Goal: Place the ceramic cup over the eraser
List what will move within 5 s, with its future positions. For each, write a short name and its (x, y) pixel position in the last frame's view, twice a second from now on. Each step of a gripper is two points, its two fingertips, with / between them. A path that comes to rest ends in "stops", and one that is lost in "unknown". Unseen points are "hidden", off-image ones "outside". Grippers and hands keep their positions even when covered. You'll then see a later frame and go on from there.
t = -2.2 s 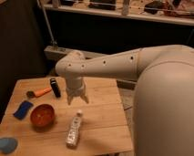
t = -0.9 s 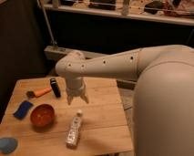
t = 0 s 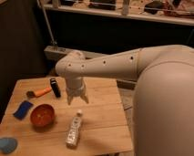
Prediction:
robot's right gripper: (68, 102)/(87, 100) (67, 101)/(86, 99) (43, 107)/(61, 96) (23, 120)/(40, 103) (12, 137)/(26, 114) (5, 145)/(17, 120) (5, 145)/(18, 120) outside/(5, 120) outside outside outside

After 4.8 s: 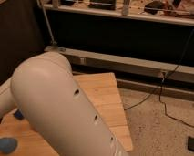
blue-grey ceramic cup: (8, 145) (8, 145) (8, 145) (8, 145) (8, 145) (8, 145) (8, 145) (9, 144) (11, 138) (13, 130) (18, 114)
robot's right gripper: outside outside outside outside outside outside outside outside/(1, 139) outside (6, 126)/(6, 125) (10, 110)/(10, 108)

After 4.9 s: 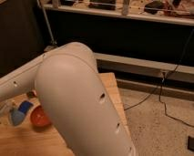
blue-grey ceramic cup: (17, 117) (25, 104) (35, 92) (43, 82) (48, 77) (50, 76) (51, 76) (52, 77) (53, 78) (54, 79) (55, 80)
robot's right gripper: (9, 112)/(10, 111) (19, 100)/(19, 98) (33, 88)/(33, 87) (40, 77)/(40, 76) (45, 73)/(45, 71) (47, 71)/(47, 69) (48, 71)/(48, 70) (48, 72)/(49, 71) (50, 74)/(50, 73) (49, 79)/(53, 71) (46, 84)/(57, 68)

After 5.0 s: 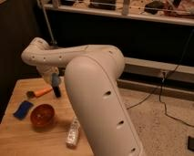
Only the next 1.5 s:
blue-grey ceramic cup: (55, 80) (55, 82) (55, 84) (55, 85)
robot's right gripper: (46, 84)/(57, 68) (46, 87)/(59, 71) (47, 88)/(59, 72) (53, 85)/(65, 68)

